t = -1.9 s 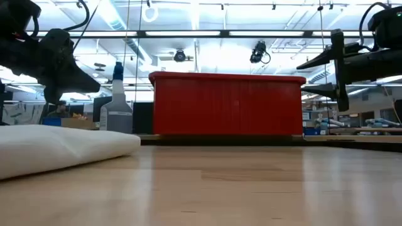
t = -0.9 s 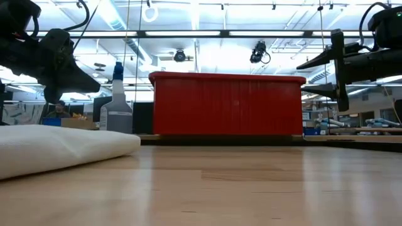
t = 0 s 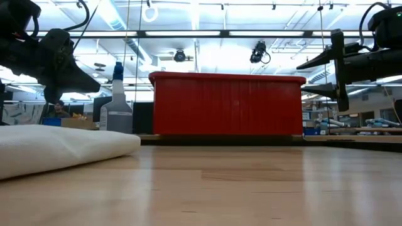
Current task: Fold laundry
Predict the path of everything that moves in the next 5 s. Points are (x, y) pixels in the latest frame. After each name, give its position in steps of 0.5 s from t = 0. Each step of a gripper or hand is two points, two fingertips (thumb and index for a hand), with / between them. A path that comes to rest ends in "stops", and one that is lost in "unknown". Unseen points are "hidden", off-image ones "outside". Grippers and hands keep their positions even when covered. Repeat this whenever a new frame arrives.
robot's left gripper: (99, 90)/(100, 88) (99, 90)/(100, 88) (99, 90)/(100, 88) (106, 72)/(107, 68) (108, 32)/(108, 26) (106, 27)/(105, 21) (131, 41)/(132, 36) (158, 44)/(160, 41) (172, 55)/(174, 52) (171, 57)/(173, 55) (170, 57)/(172, 55)
robot's right gripper: (298, 69)/(301, 89) (298, 69)/(301, 89) (298, 69)/(301, 89) (298, 69)/(301, 89) (308, 48)/(307, 67) (306, 32)/(304, 52) (260, 24)/(264, 41) (230, 38)/(239, 46) (233, 68)/(244, 77) (240, 77)/(252, 89) (233, 78)/(246, 90)

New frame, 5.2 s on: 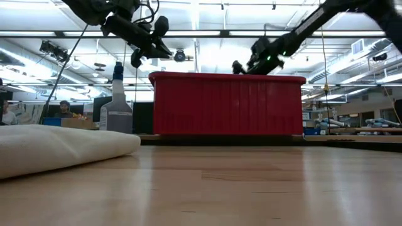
light gray garment: hidden hidden hidden hidden (241, 84) (242, 84) (243, 86) (238, 81) (242, 69) (267, 86) (303, 117)
robot's left gripper: (170, 57)/(172, 55) (170, 57)/(172, 54) (171, 55)/(173, 53) (171, 55)/(173, 52) (171, 55)/(173, 52) (175, 53)/(177, 50) (175, 52)/(177, 49) (176, 41)/(178, 38) (173, 47)/(175, 45) (164, 49)/(166, 47) (161, 45)/(163, 42)
robot's right gripper: (225, 85)/(238, 98) (225, 89)/(233, 97) (228, 73)/(229, 76) (241, 82)/(243, 85) (235, 70)/(239, 81) (241, 63)/(246, 74) (238, 74)/(245, 81) (236, 59)/(237, 61) (242, 27)/(242, 29) (268, 54)/(268, 56) (288, 92)/(289, 94)

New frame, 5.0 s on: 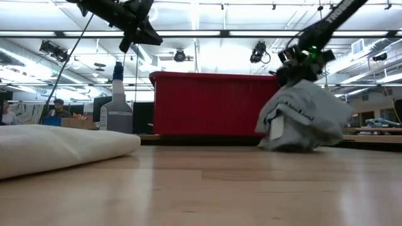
light gray garment: (303, 117) (307, 130) (307, 134) stops
robot's left gripper: (161, 45)/(163, 42) (161, 45)/(163, 42) (162, 44)/(164, 42) (162, 44)/(164, 41) (176, 43)/(177, 40) (202, 57)/(204, 55) (203, 77)/(205, 76) (202, 75)/(204, 74) (211, 79)/(214, 77) (211, 77)/(219, 73) (207, 83)/(215, 79)
robot's right gripper: (288, 92)/(289, 94) (301, 116)/(304, 119) (302, 115)/(316, 123) (280, 73)/(293, 82) (242, 52)/(251, 59) (245, 87)/(254, 89) (234, 99)/(241, 98) (221, 82)/(229, 82) (235, 75)/(243, 77) (238, 83)/(246, 91) (232, 84)/(241, 98)

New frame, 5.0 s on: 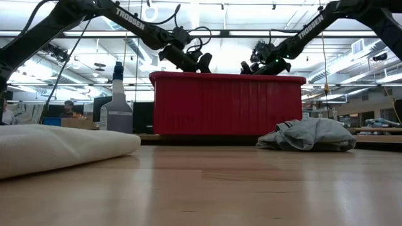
blue plaid garment: hidden hidden hidden hidden (234, 77) (257, 62) (278, 85) (297, 121) (303, 124) stops
robot's left gripper: (207, 83)/(215, 79) (207, 82)/(215, 77) (207, 82)/(215, 77) (203, 71)/(211, 66) (185, 58)/(193, 53) (181, 54)/(188, 49) (182, 54)/(189, 49) (185, 53)/(192, 48) (185, 53)/(192, 48) (202, 57)/(208, 52) (205, 77)/(211, 70)
robot's right gripper: (232, 84)/(241, 98) (227, 95)/(238, 107) (230, 101)/(241, 112) (232, 99)/(233, 100) (230, 57)/(231, 58) (254, 42)/(254, 43) (276, 58)/(277, 60) (294, 111)/(300, 118) (308, 101)/(327, 109) (268, 46)/(279, 54) (234, 67)/(242, 73)

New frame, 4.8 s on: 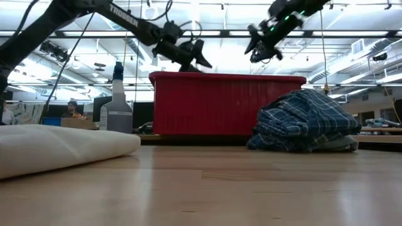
human hand on the left: outside outside (110, 50)/(74, 6) (91, 47)/(52, 3) (87, 44)/(47, 2) (86, 46)/(45, 2) (84, 46)/(43, 2) (86, 44)/(46, 2) (92, 44)/(52, 2) (94, 44)/(53, 2) (101, 42)/(61, 2)
robot's left gripper: (206, 74)/(212, 67) (205, 95)/(211, 91) (201, 114)/(207, 111) (198, 117)/(205, 114) (198, 117)/(205, 114) (198, 117)/(205, 114) (198, 118)/(204, 114) (198, 117)/(205, 113) (198, 117)/(205, 113) stops
robot's right gripper: (242, 54)/(251, 62) (231, 90)/(238, 95) (241, 109)/(252, 113) (250, 100)/(261, 103) (249, 113)/(259, 116) (232, 107)/(239, 116) (223, 84)/(229, 94) (229, 98)/(237, 105) (222, 105)/(230, 114) (215, 89)/(221, 106) (213, 99)/(222, 113)

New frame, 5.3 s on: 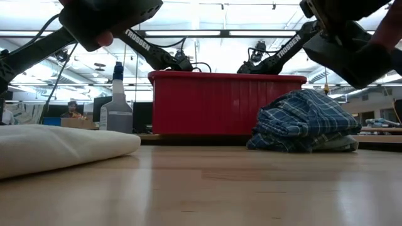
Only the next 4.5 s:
light gray garment: (309, 139) (309, 139) (309, 139) (309, 139) (309, 139) (312, 140) (316, 141) (320, 141) stops
blue plaid garment: (303, 122) (303, 122) (303, 122) (303, 122) (303, 122) (307, 126) (311, 129) (318, 129) stops
dark charcoal garment: hidden hidden (224, 67) (252, 44) (273, 65) (285, 87) (297, 109) (304, 113) stops
robot's left gripper: (200, 114)/(207, 111) (187, 86)/(193, 82) (173, 62)/(179, 58) (172, 52)/(178, 48) (176, 51)/(182, 46) (177, 51)/(183, 47) (177, 52)/(183, 48) (186, 44)/(191, 40) (196, 61)/(200, 57) (194, 59)/(197, 54)
robot's right gripper: (216, 106)/(223, 114) (221, 91)/(222, 93) (229, 40)/(229, 42) (259, 3)/(259, 6) (277, 33)/(277, 37) (307, 99)/(312, 105) (308, 88)/(320, 103) (314, 54)/(328, 61) (296, 46)/(310, 53) (246, 1)/(252, 12)

